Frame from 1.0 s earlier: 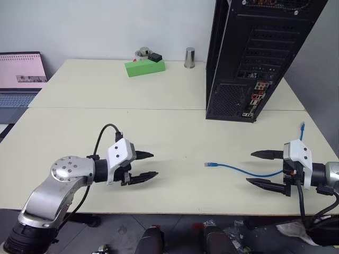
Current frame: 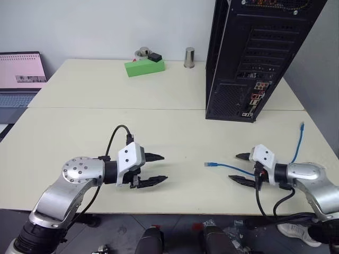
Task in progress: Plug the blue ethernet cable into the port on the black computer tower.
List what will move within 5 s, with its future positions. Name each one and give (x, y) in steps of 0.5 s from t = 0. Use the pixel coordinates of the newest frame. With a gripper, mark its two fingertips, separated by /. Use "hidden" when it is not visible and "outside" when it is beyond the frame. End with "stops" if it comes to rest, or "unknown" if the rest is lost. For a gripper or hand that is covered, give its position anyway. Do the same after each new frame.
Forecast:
blue ethernet cable: (263, 164) (263, 164) (258, 164) (242, 167) (241, 167) (240, 167) (239, 167) (238, 167) (239, 166) (239, 166) (250, 164)
left gripper: (165, 158)/(168, 177) (169, 159)/(173, 179) (171, 157)/(173, 175) (177, 153)/(179, 170) (180, 160)/(180, 166) (182, 162)/(182, 167) (183, 159)/(182, 165) (183, 154)/(181, 160) (184, 154)/(182, 160) (184, 152)/(182, 159) (180, 144)/(183, 161)
right gripper: (235, 156)/(228, 176) (226, 161)/(224, 171) (218, 163)/(218, 166) (198, 162)/(198, 166) (196, 162)/(196, 165) (200, 161)/(199, 169) (204, 152)/(200, 167) (190, 155)/(184, 168) (188, 156)/(186, 160) (188, 155)/(187, 159) (208, 142)/(207, 145)

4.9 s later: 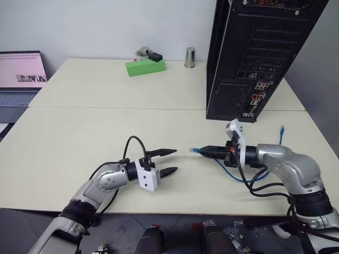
blue ethernet cable: (245, 166) (268, 157) (269, 150) (270, 146) (271, 145) (270, 144) (269, 144) stops
left gripper: (177, 150)/(178, 168) (192, 117)/(204, 134) (208, 108)/(223, 122) (209, 106)/(223, 120) (210, 104)/(224, 118) (211, 104)/(224, 119) (210, 104)/(224, 117) (210, 104)/(224, 117) (211, 103)/(225, 118) (212, 102)/(227, 118) (210, 99)/(227, 117)
right gripper: (199, 149)/(199, 152) (245, 115)/(243, 118) (251, 105)/(249, 107) (256, 100)/(254, 103) (258, 98)/(256, 101) (257, 97)/(255, 100) (255, 97)/(253, 100) (253, 96)/(251, 99) (253, 94)/(250, 98) (252, 93)/(248, 97) (252, 92)/(245, 100)

